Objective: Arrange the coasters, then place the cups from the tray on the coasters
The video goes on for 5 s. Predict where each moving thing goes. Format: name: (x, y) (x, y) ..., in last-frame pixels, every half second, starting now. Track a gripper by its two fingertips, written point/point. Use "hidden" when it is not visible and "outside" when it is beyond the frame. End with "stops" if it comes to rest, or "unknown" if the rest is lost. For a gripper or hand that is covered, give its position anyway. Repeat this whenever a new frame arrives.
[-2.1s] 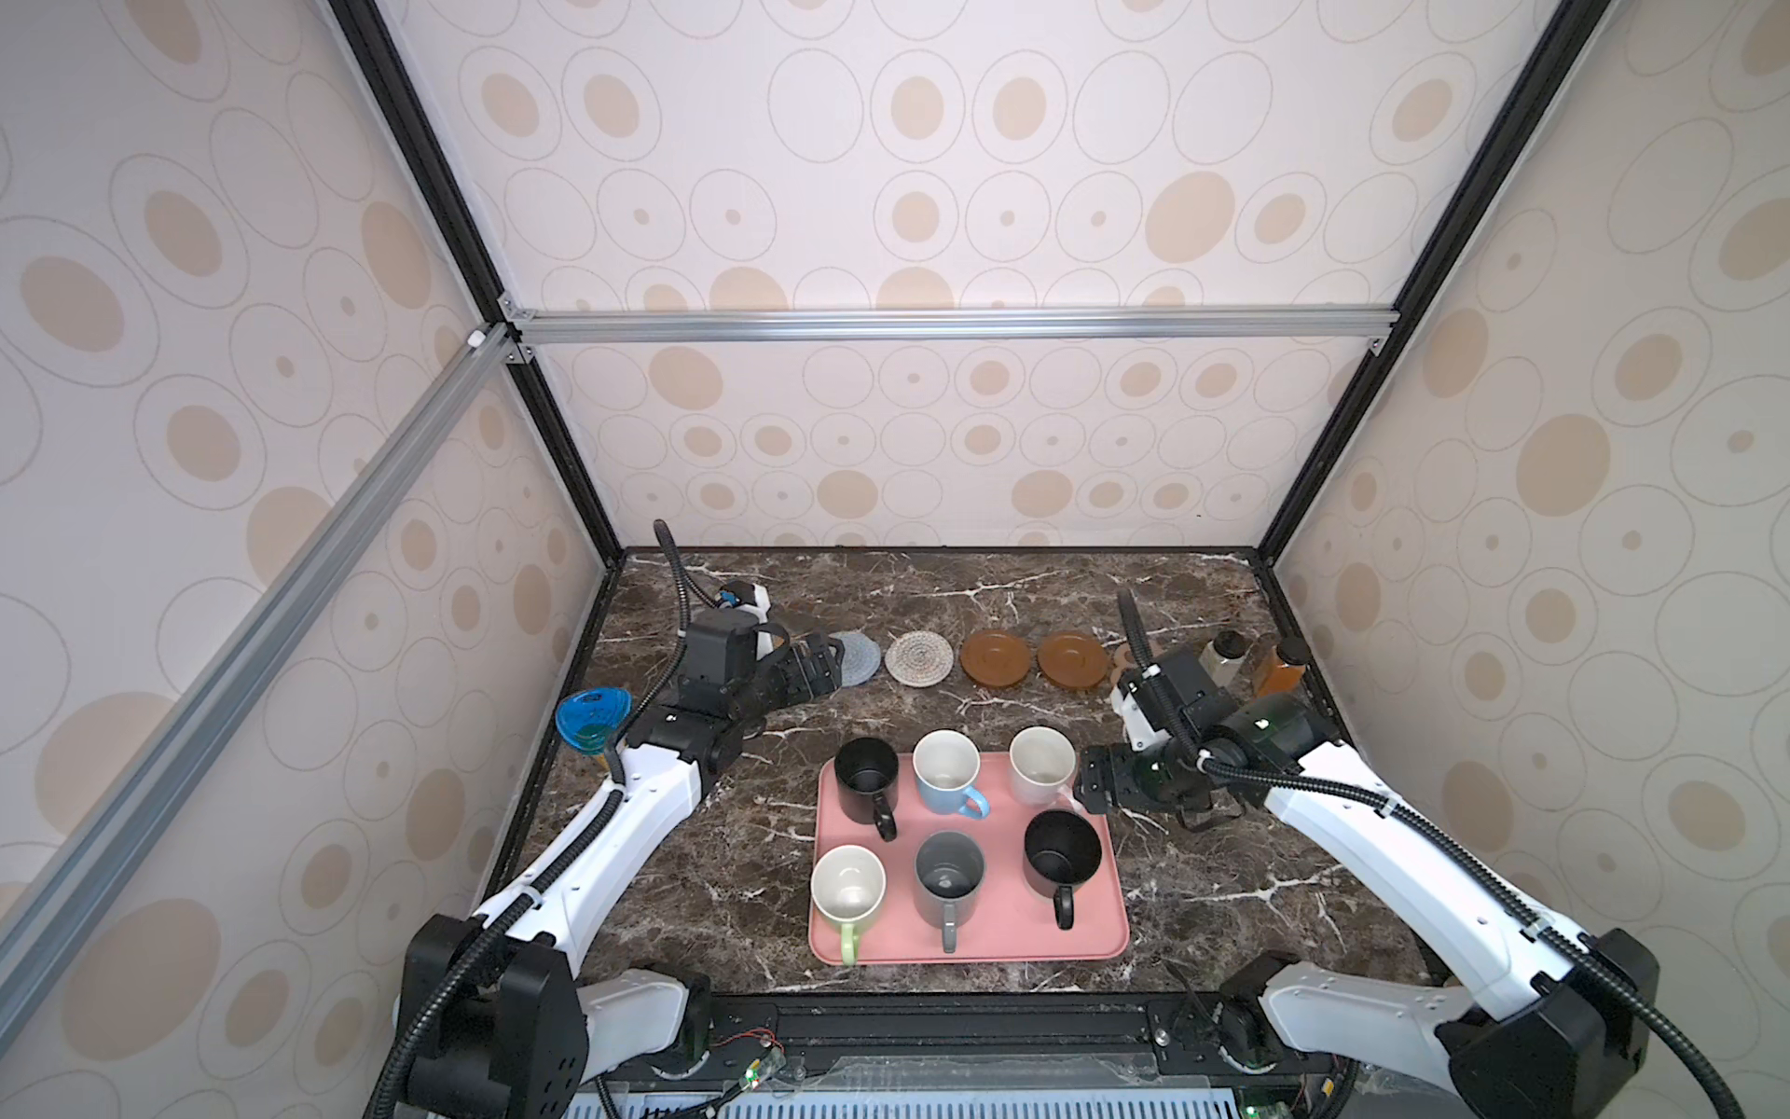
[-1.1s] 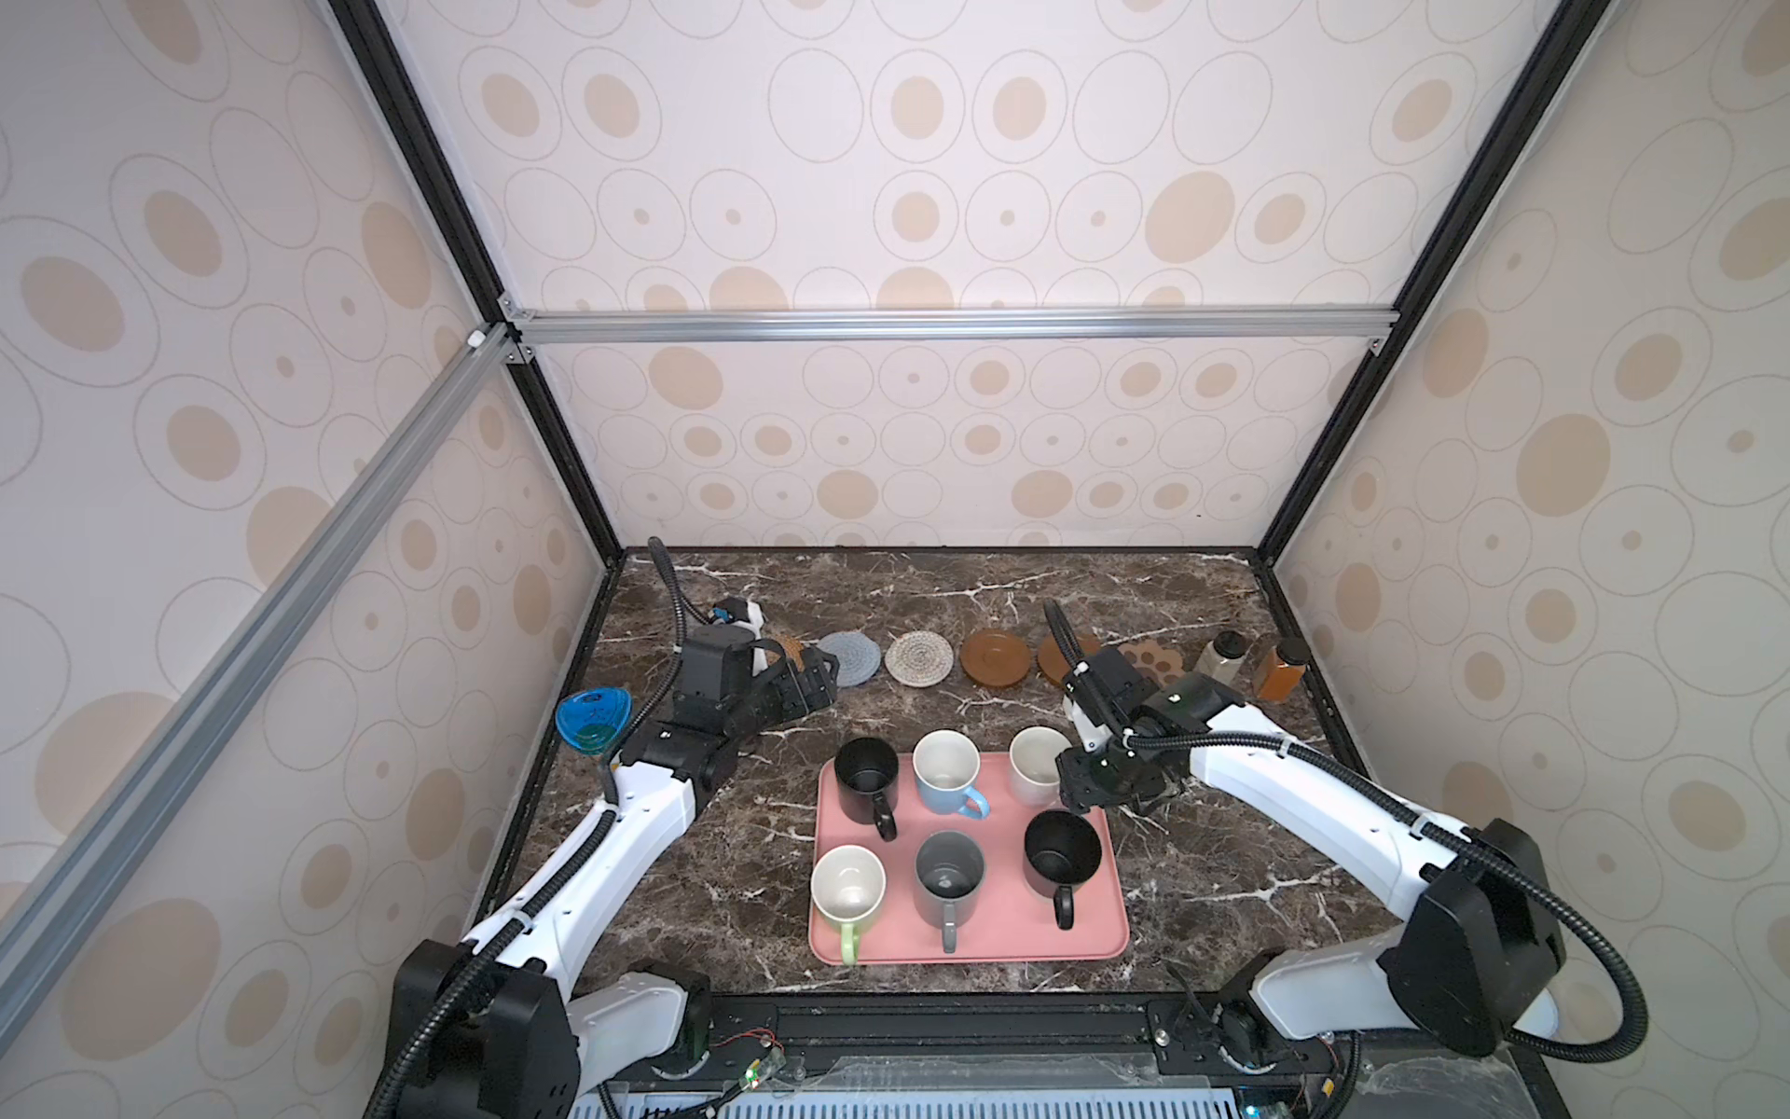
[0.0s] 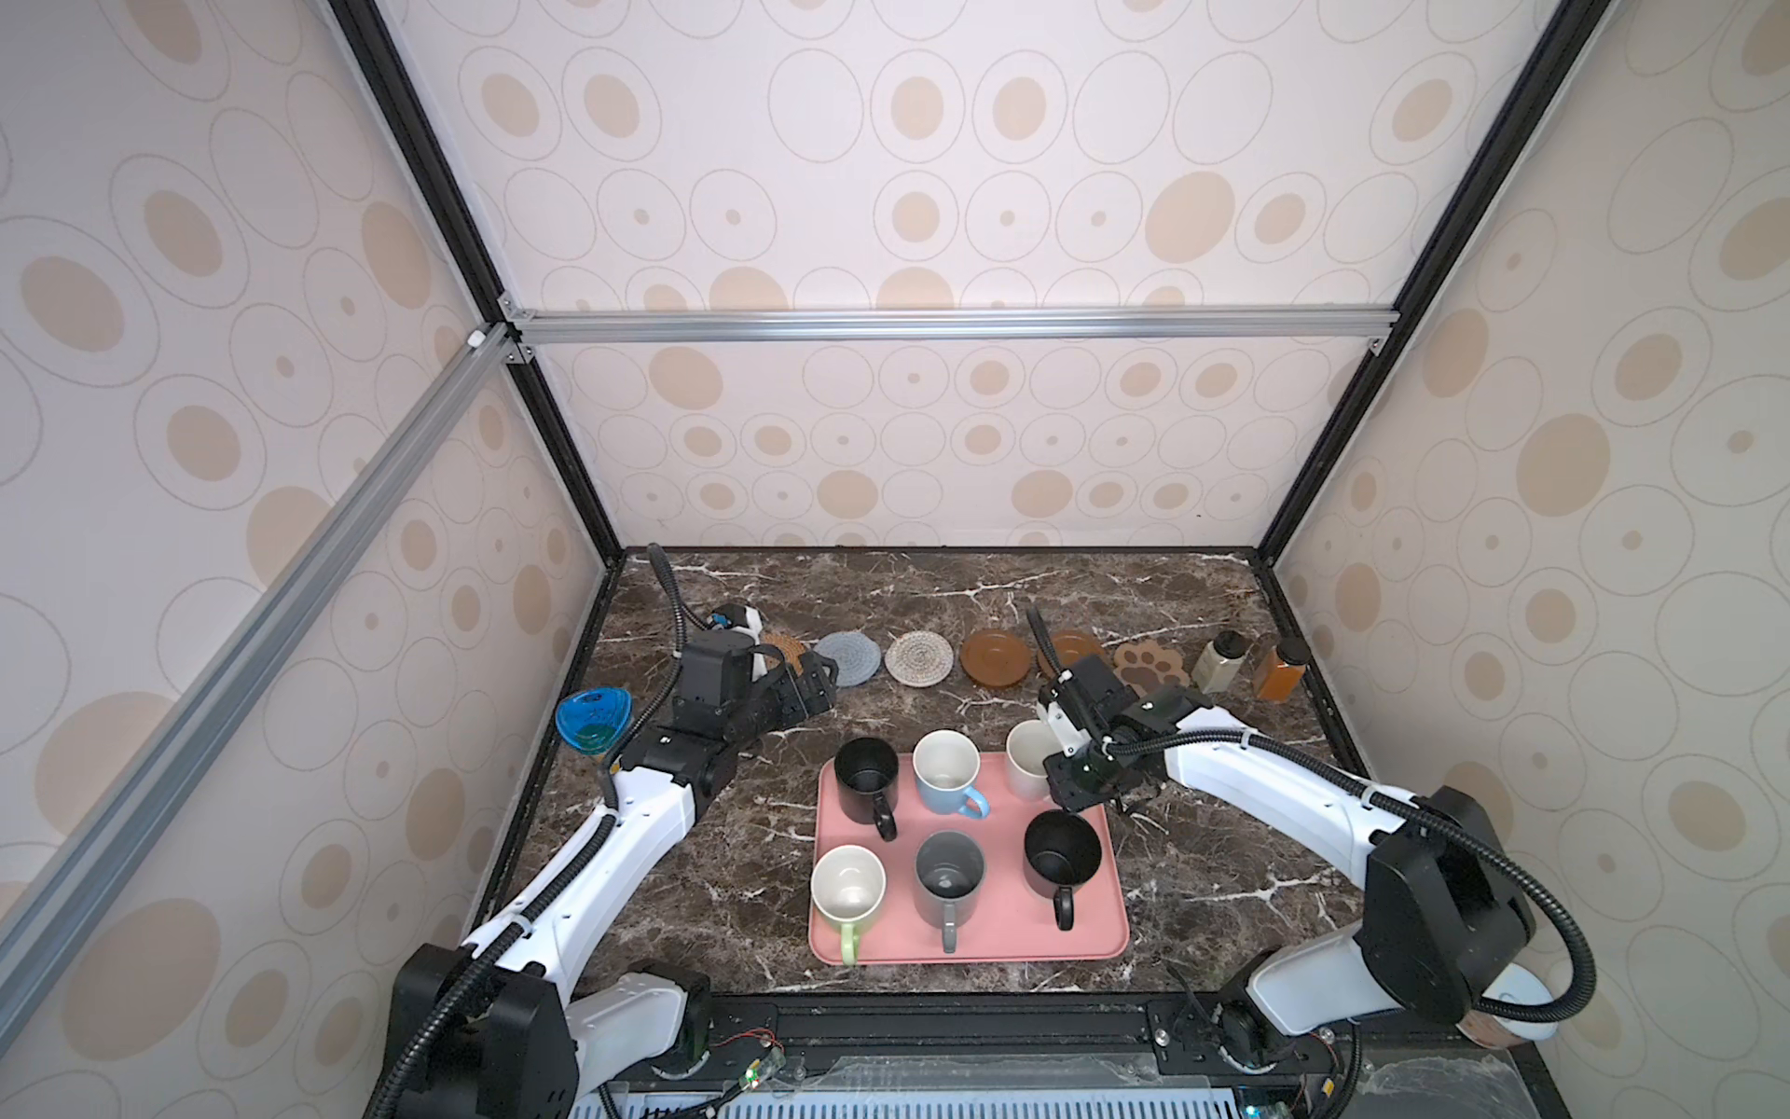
pale pink mug: (1035, 758) (1035, 753) (1035, 751) (1033, 741) (1044, 714) (1078, 686) (1126, 667) (1147, 650) stops
robot's right gripper: (1051, 792)/(1072, 784) (1049, 794)/(1065, 786) (1052, 791)/(1059, 787) (1052, 789)/(1059, 785) (1050, 749)/(1058, 745) (1090, 720)/(1099, 718) (1135, 702)/(1144, 701) (1153, 681)/(1162, 680) stops

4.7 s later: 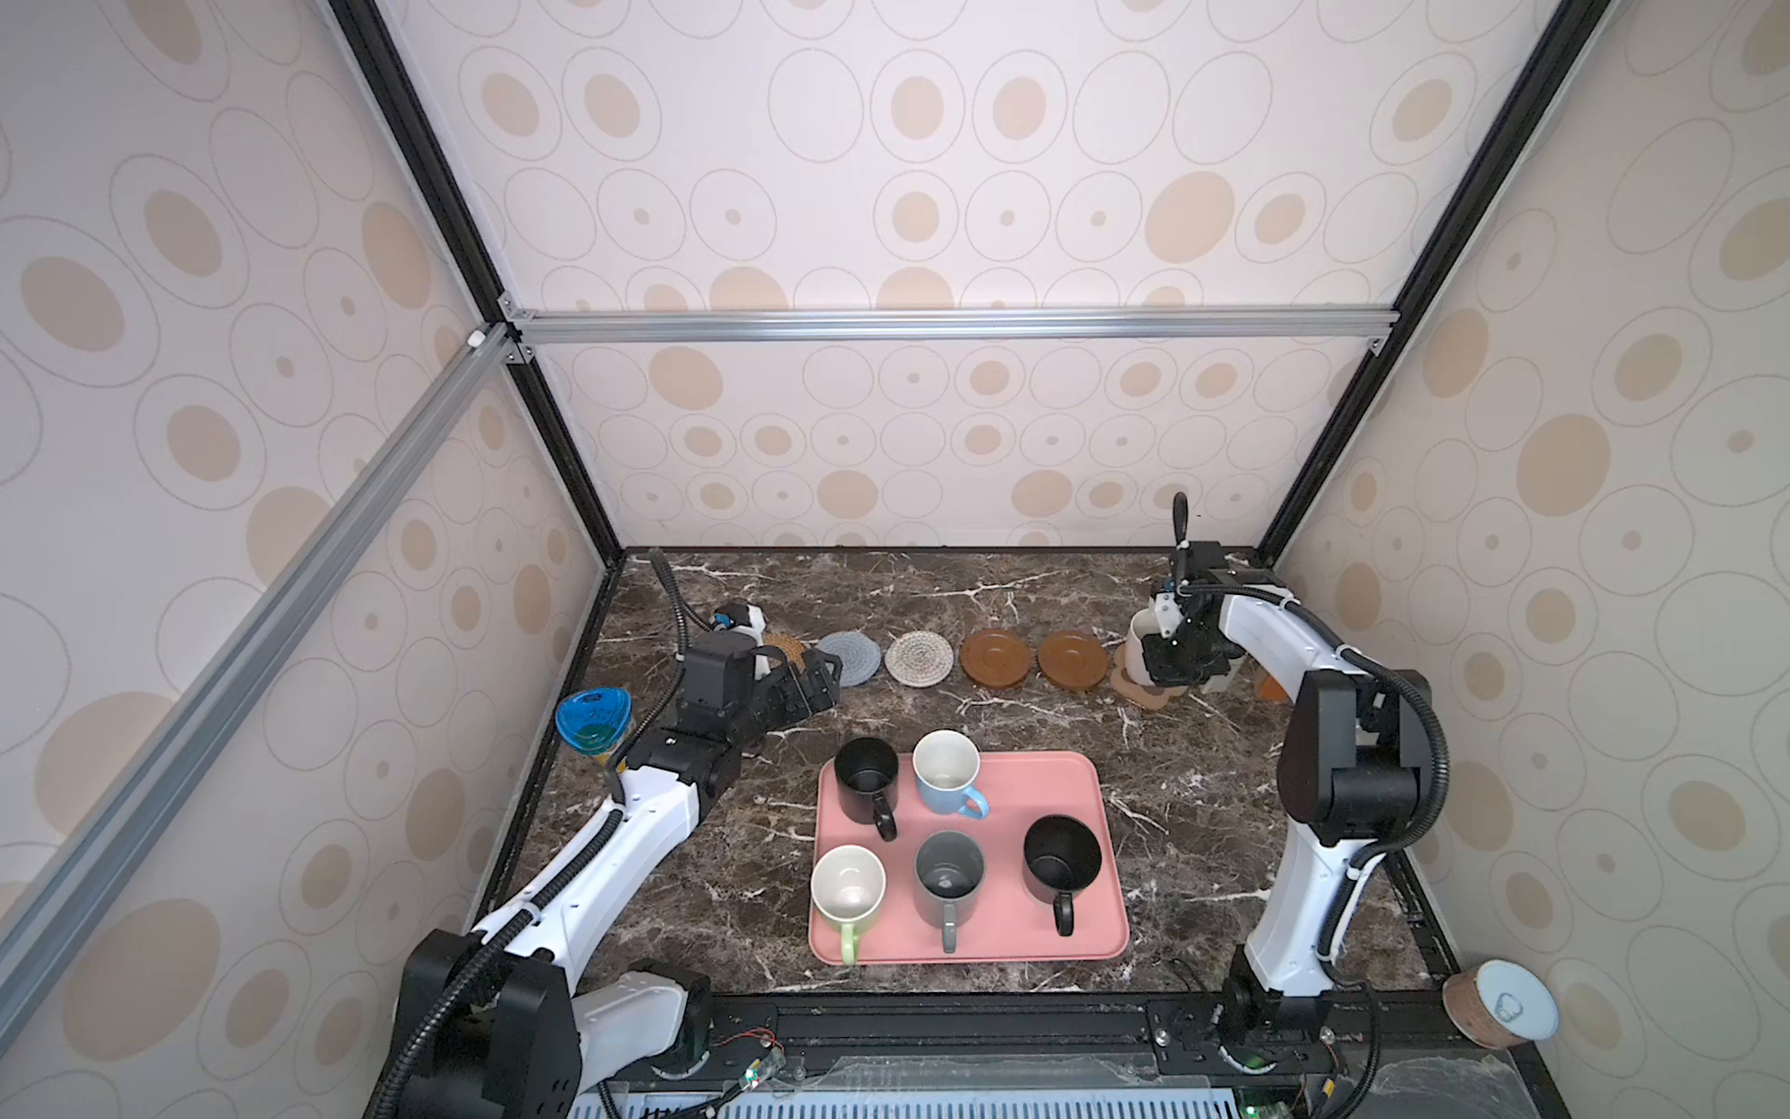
robot's right gripper: (1163, 675)/(1172, 674) (1161, 676)/(1176, 674) (1154, 674)/(1186, 672) (1164, 630)/(1207, 630) (1099, 668)/(1141, 661) (1045, 711)/(1085, 695) (1005, 754)/(1042, 731) (977, 791)/(1011, 763) (962, 810)/(995, 779) stops

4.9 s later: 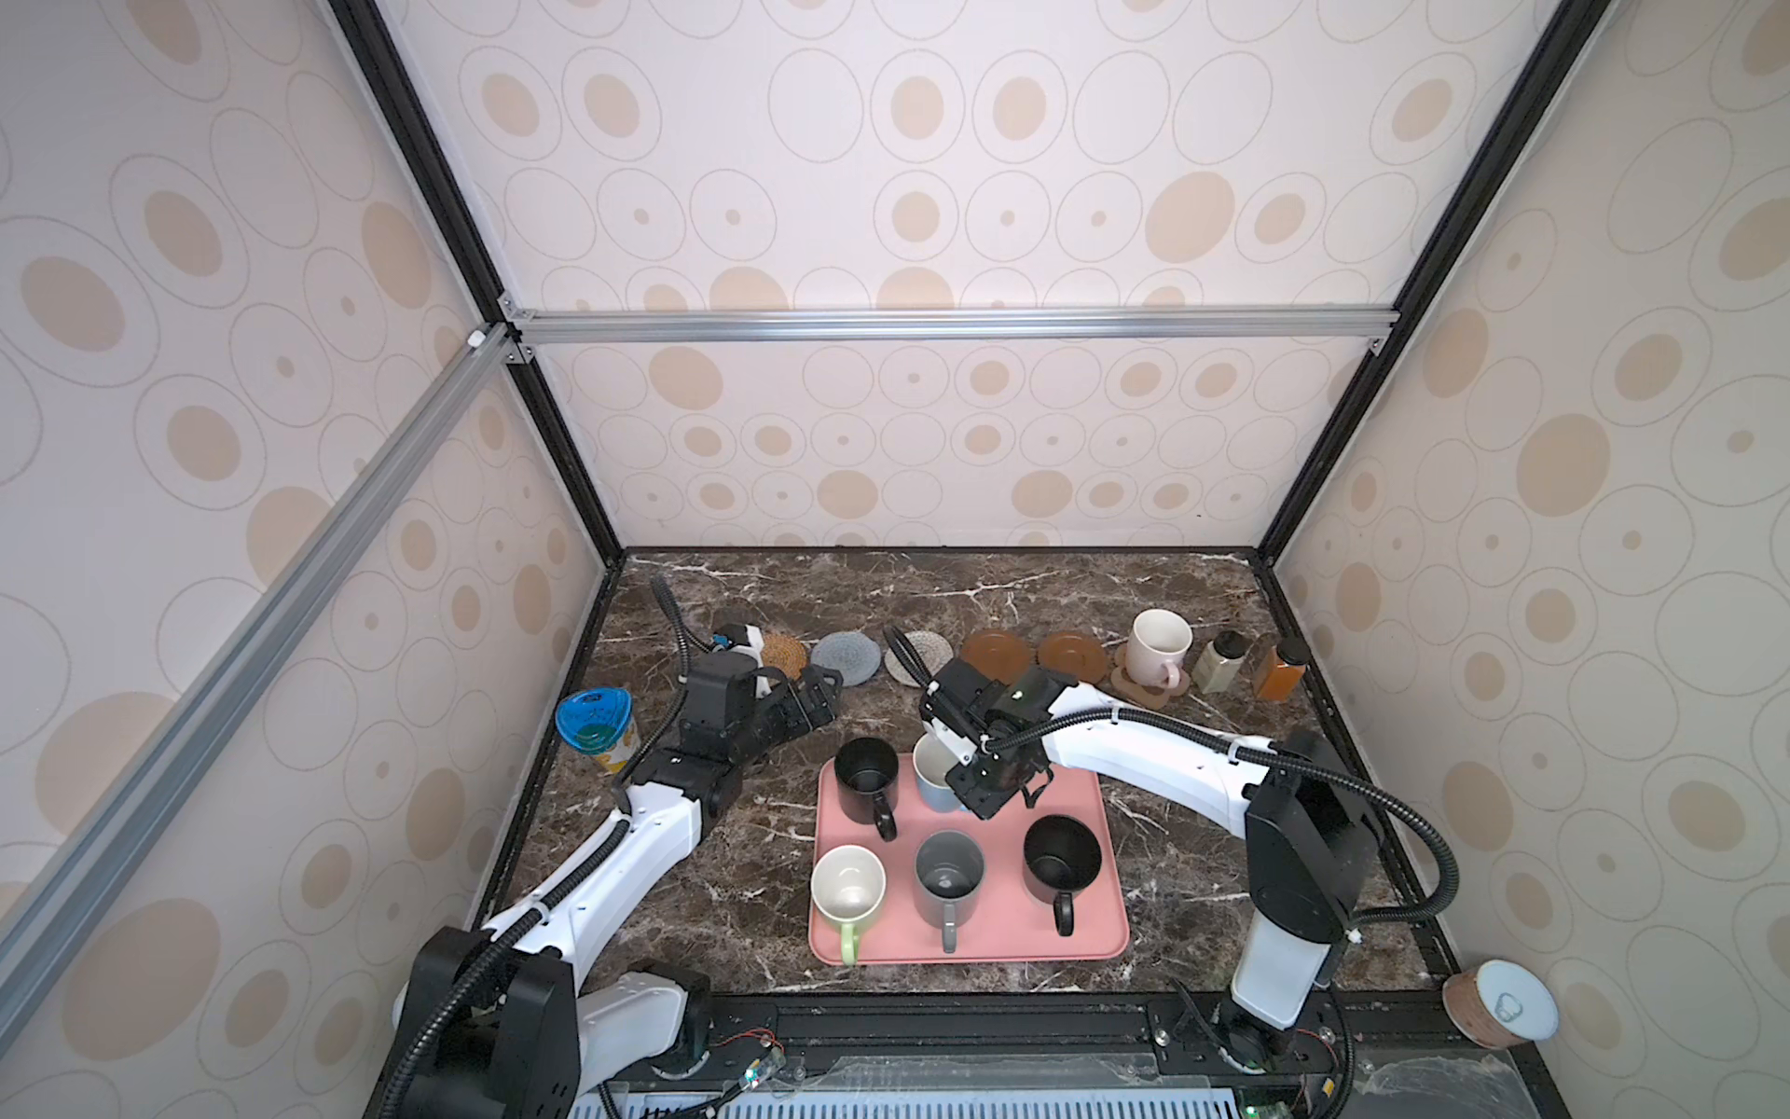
light blue mug: (945, 769) (943, 765) (943, 764) (944, 761) (946, 755) (948, 750) (951, 745) (967, 731) (982, 722) (999, 712) (1017, 703)
robot's right gripper: (967, 799)/(984, 783) (966, 801)/(978, 790) (966, 796)/(972, 790) (968, 793)/(974, 788) (970, 787)/(976, 781) (971, 783)/(977, 778) (972, 778)/(979, 773) (988, 765)/(995, 760) (1004, 756)/(1011, 752) (1018, 749)/(1025, 745) (1036, 741)/(1043, 737)

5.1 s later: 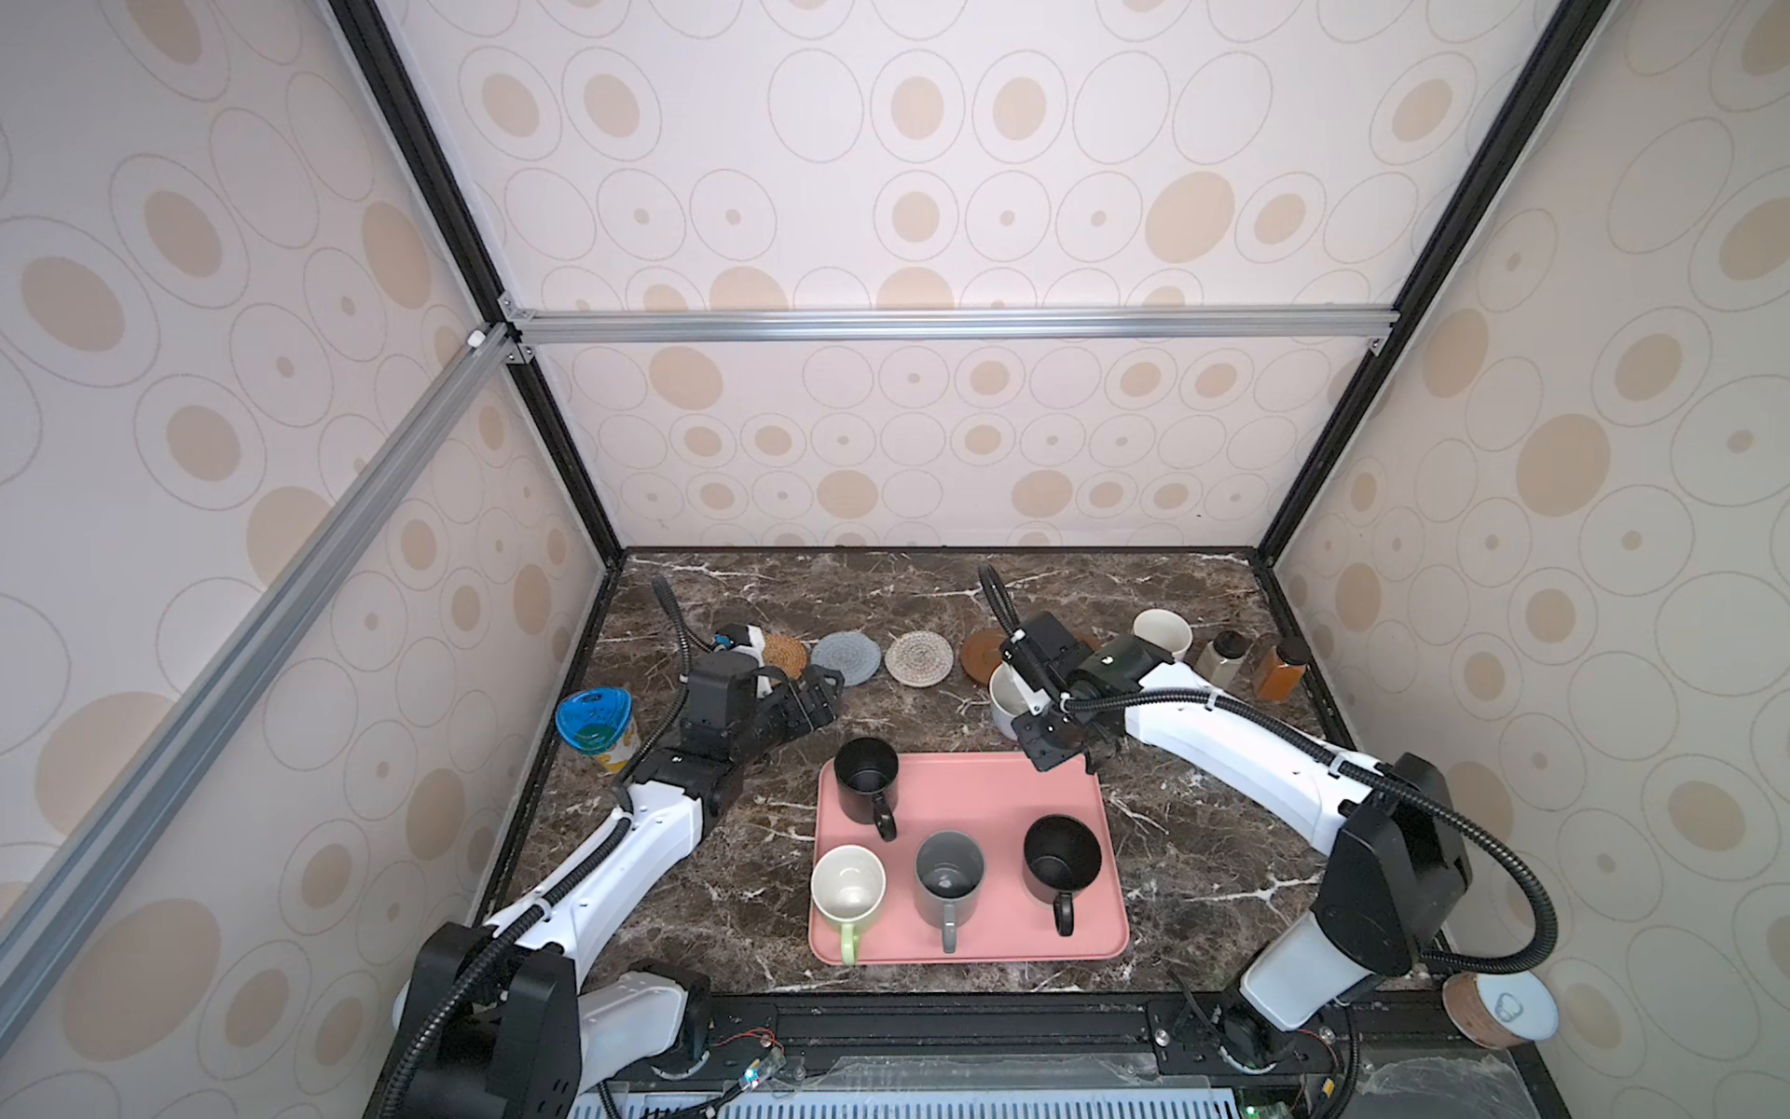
light blue mug: (1021, 702) (1038, 692) (1055, 682) (1070, 659) (1078, 639) stops
robot's right gripper: (1039, 740)/(1047, 737) (1052, 742)/(1060, 739) (1069, 732)/(1077, 729) (1081, 697)/(1089, 695) (1086, 668)/(1094, 667) (1082, 665)/(1089, 664) (1090, 662)/(1098, 661) (1086, 662)/(1093, 662) (1083, 663)/(1091, 663) (1077, 667)/(1096, 666) (1079, 648)/(1110, 647)

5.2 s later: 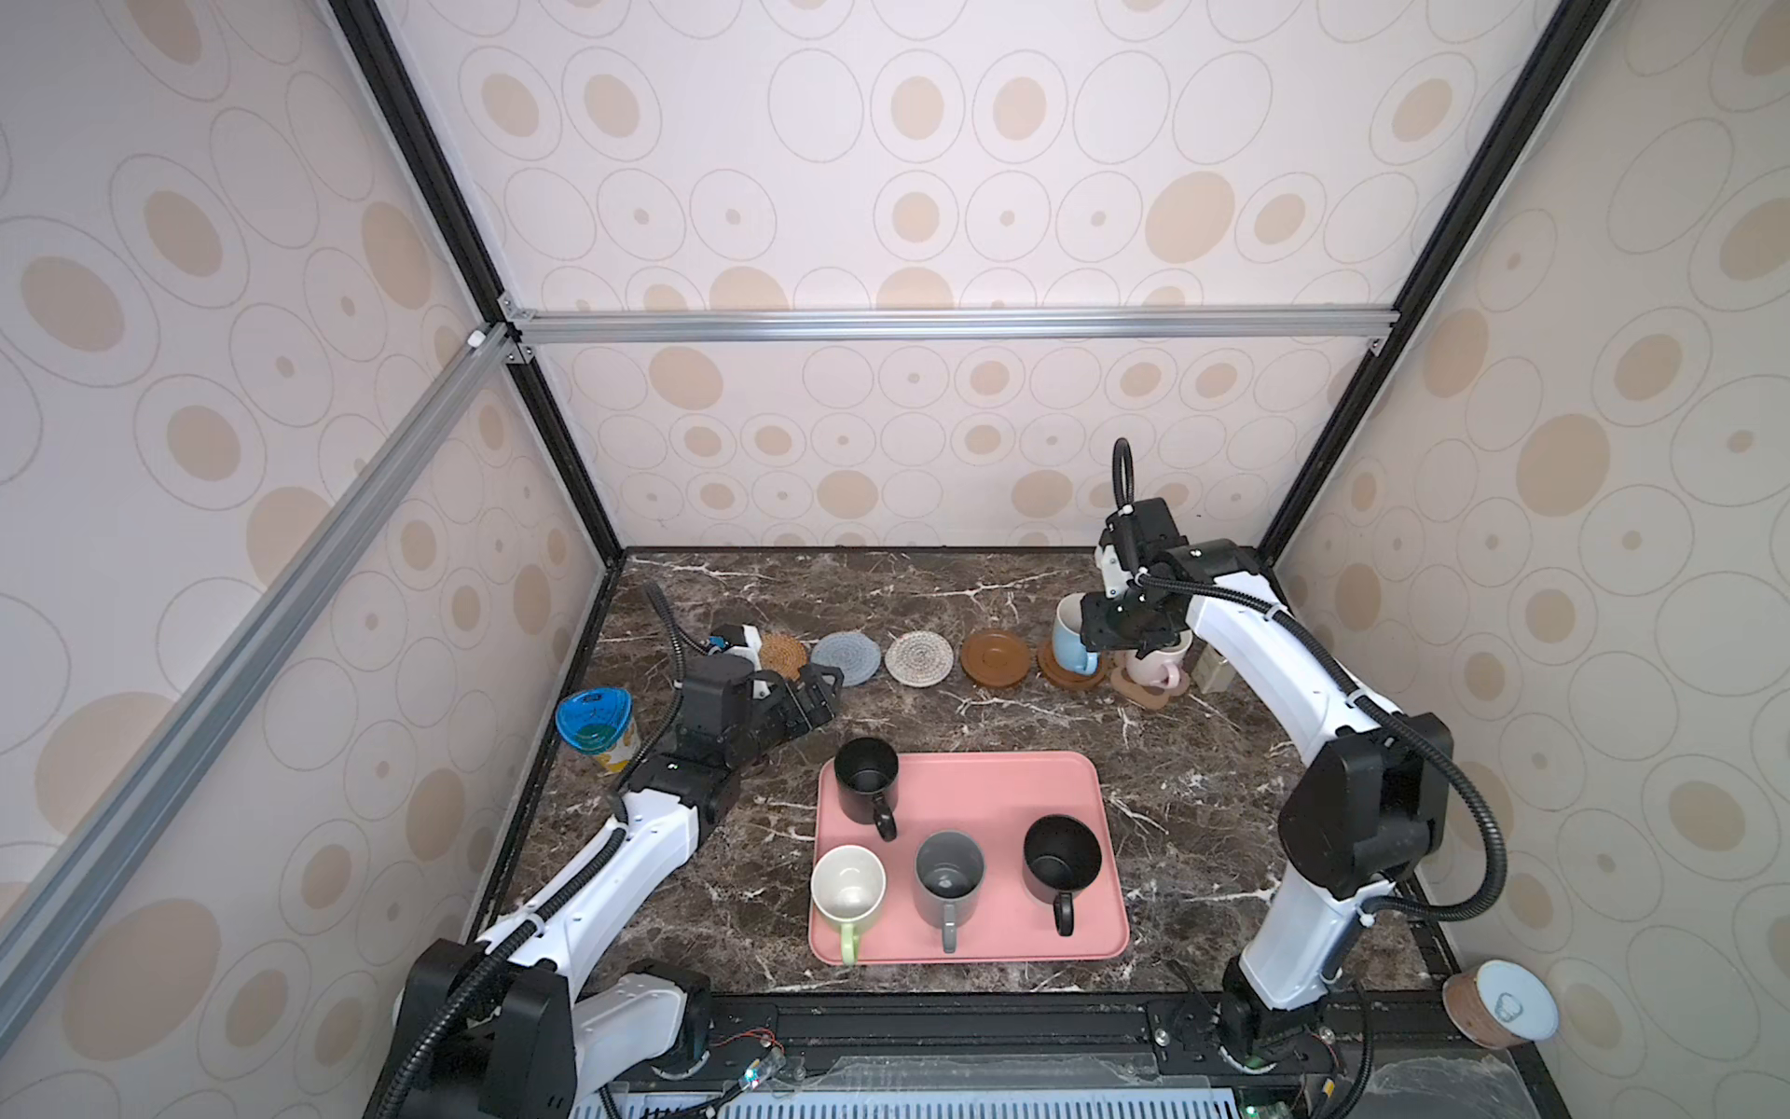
robot's left gripper: (784, 700)/(840, 674) (781, 700)/(837, 673) (779, 701)/(835, 674) (777, 701)/(833, 674) (769, 714)/(823, 681) (755, 719)/(807, 682) stops
robot's right gripper: (1082, 633)/(1116, 631) (1020, 664)/(1054, 656) (967, 719)/(1000, 704) (919, 767)/(950, 747) (883, 809)/(912, 786) (865, 818)/(896, 797) (872, 809)/(902, 789) (878, 803)/(907, 784) (882, 806)/(905, 791) stops

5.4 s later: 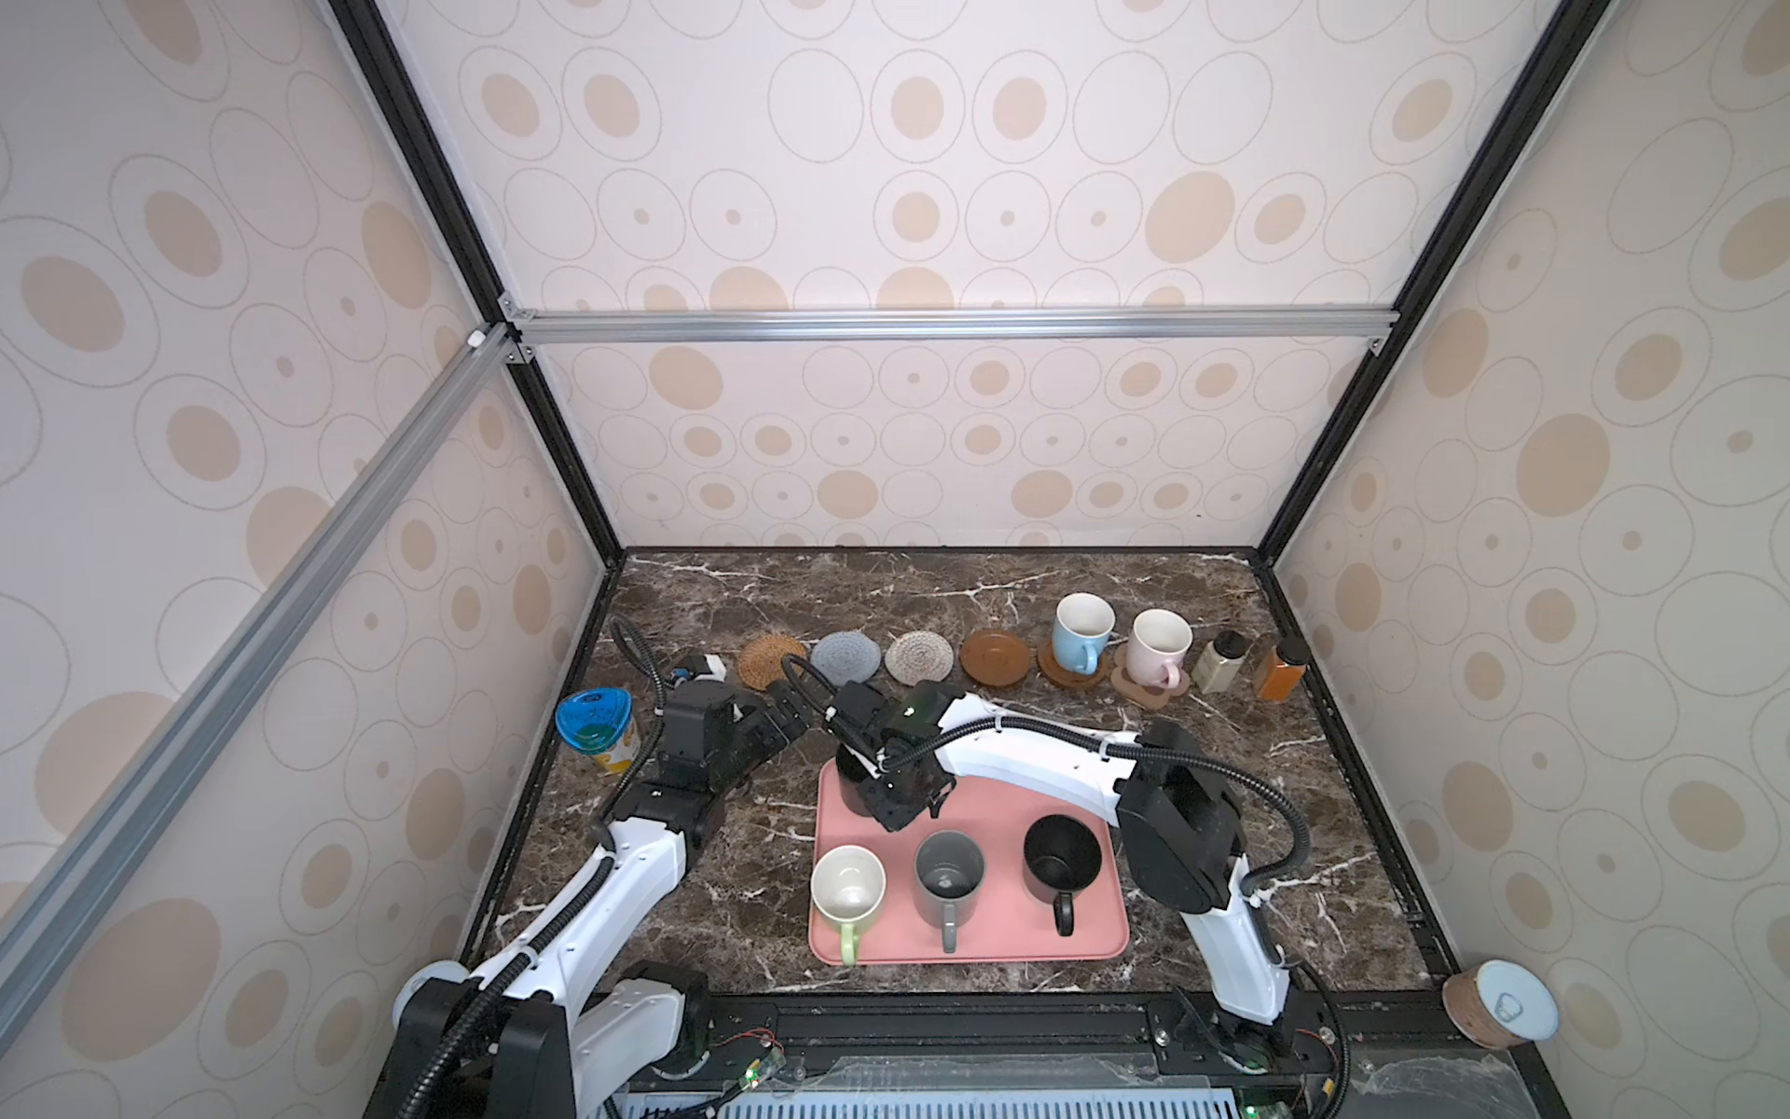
small black mug: (867, 772) (875, 763) (903, 739) (943, 711) (970, 687) (983, 667) (987, 648) stops
robot's right gripper: (889, 809)/(897, 803) (896, 803)/(905, 797) (917, 774)/(926, 768) (957, 745)/(966, 740) (978, 725)/(988, 722) (988, 695)/(997, 692) (986, 675)/(996, 673) stops

